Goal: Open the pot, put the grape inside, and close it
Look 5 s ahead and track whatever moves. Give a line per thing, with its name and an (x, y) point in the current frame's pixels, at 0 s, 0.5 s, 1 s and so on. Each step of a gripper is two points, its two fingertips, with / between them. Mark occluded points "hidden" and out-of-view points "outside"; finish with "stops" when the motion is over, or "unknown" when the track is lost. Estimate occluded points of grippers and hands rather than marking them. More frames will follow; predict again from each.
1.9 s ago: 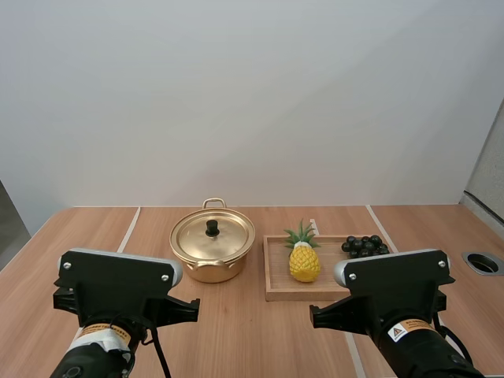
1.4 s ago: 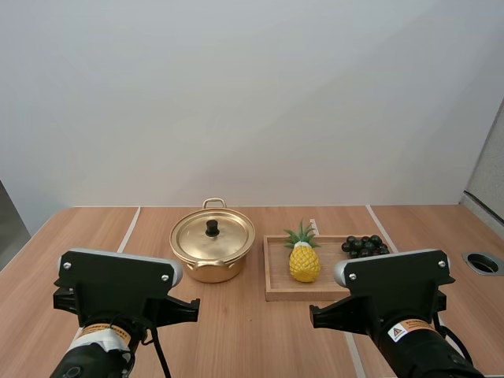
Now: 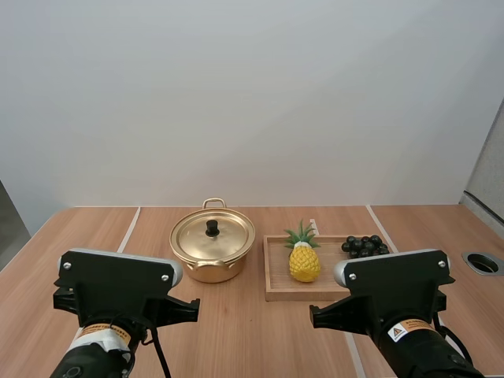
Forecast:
robot's left gripper: (149, 269)/(149, 269) (149, 269)/(149, 269) (149, 269)/(149, 269) (149, 266)/(149, 266) (142, 225)/(142, 225) (80, 127)/(80, 127) outside outside (150, 54)/(150, 54) (114, 53)/(164, 58) (109, 53)/(163, 62)
robot's right gripper: (354, 280)/(354, 280) (354, 280)/(354, 280) (353, 279)/(353, 279) (367, 253)/(367, 253) (378, 228)/(378, 228) (435, 91)/(435, 91) outside (433, 42)/(433, 42) (425, 64)/(425, 64) (400, 65)/(455, 62) (401, 65)/(460, 61)

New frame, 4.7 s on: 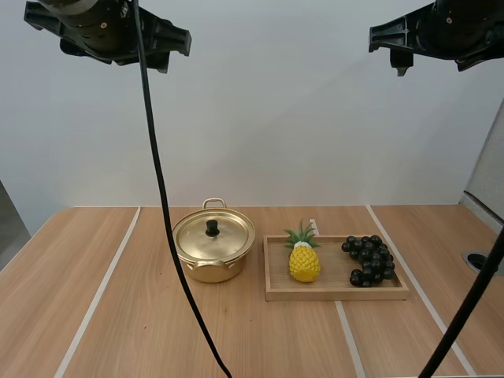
gold pot lid with black knob: (213, 235) (213, 235) (213, 235) (213, 235) (213, 235) (213, 235) (213, 235) (213, 235) (213, 235) (212, 224) (210, 213)
robot's left gripper: (109, 54)/(163, 63) (113, 65)/(165, 74) (163, 142)/(204, 148) (179, 168)/(214, 173) (185, 199)/(215, 209) (203, 207)/(230, 222) (201, 212)/(228, 226) (201, 214)/(228, 227) (201, 211)/(228, 225) (201, 219)/(229, 232) (211, 224)/(221, 228)
robot's right gripper: (401, 65)/(459, 61) (401, 65)/(460, 61) (369, 98)/(420, 96) (362, 134)/(410, 133) (364, 134)/(412, 133) (364, 134)/(412, 133) (363, 141)/(411, 139) (374, 178)/(421, 174) stops

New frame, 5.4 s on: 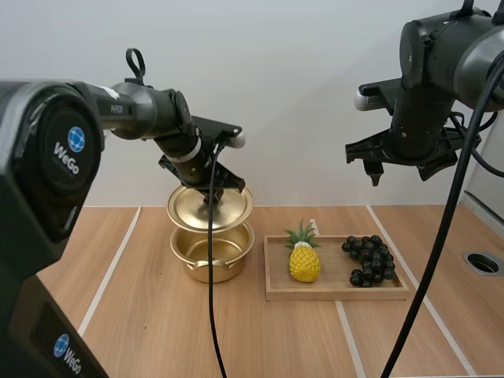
bunch of dark grapes: (369, 259) (369, 259) (369, 259) (369, 259) (369, 259) (369, 259) (374, 261) (375, 261) (377, 261) (370, 205) (325, 163)
robot's left gripper: (210, 191)/(221, 194) (195, 73)/(210, 78) outside outside outside stops
robot's right gripper: (374, 178)/(421, 174) (375, 178)/(422, 173) (370, 188)/(415, 184) (361, 230)/(403, 227) (354, 242)/(394, 238) (363, 252)/(401, 251) (360, 259)/(398, 261) (360, 268)/(395, 267) (365, 267)/(390, 267) (364, 201)/(383, 203) (345, 130)/(360, 131)

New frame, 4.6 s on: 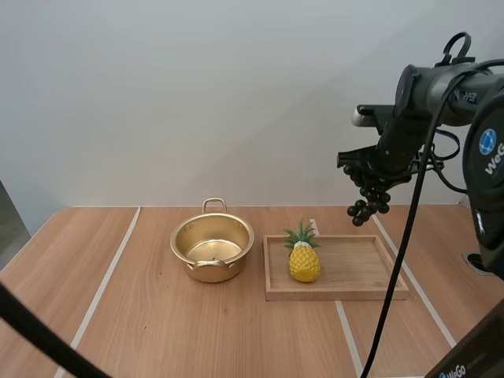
bunch of dark grapes: (368, 191) (314, 155) (260, 145) (221, 175) (210, 196) (204, 204) (211, 224) (217, 241) (216, 245) stops
robot's right gripper: (366, 184)/(383, 185) (329, 126)/(343, 127) (242, 133)/(254, 129) (221, 176)/(229, 167) (212, 198)/(220, 190) (200, 204)/(208, 197) (210, 228)/(217, 221) (223, 246)/(229, 238) (221, 247)/(228, 239) (215, 255)/(235, 236) (210, 235)/(231, 216)

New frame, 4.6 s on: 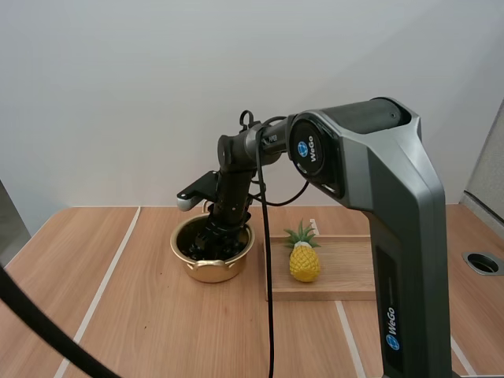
gold pot lid with black knob: hidden hidden hidden hidden hidden hidden (176, 113) (188, 145) (200, 180) (208, 207) (211, 222)
robot's left gripper: outside outside outside outside outside outside (170, 86)/(185, 91) (187, 130)/(201, 133) (201, 170)/(213, 172) (207, 194)/(219, 196) (210, 214)/(221, 215)
robot's right gripper: (215, 255)/(235, 237) (208, 226)/(230, 207) (202, 154)/(232, 136) (292, 80)/(333, 69) (352, 57)/(400, 53) (378, 71)/(384, 71) (390, 56)/(391, 56) stops

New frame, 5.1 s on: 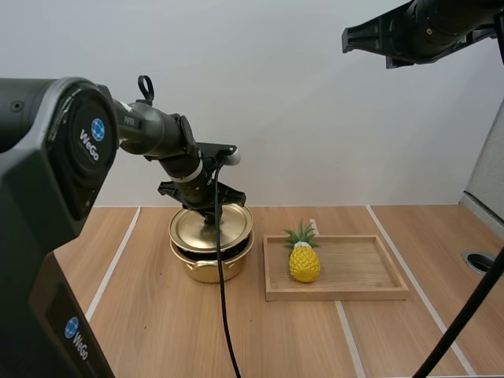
robot's left gripper: (210, 214)/(222, 215) (211, 223)/(222, 225) (209, 226)/(220, 228) (208, 229)/(219, 231) (197, 221)/(226, 228) (194, 147)/(228, 156) (188, 50)/(194, 52) outside outside (72, 6)/(73, 6) outside
robot's right gripper: (392, 58)/(392, 58) (392, 58)/(392, 58) (393, 56)/(393, 56) (393, 56)/(393, 56) (393, 56)/(393, 56) (393, 56)/(393, 56) (393, 56)/(393, 56) (389, 13)/(389, 13) (386, 42)/(386, 42) (385, 85)/(385, 85) (389, 103)/(389, 103)

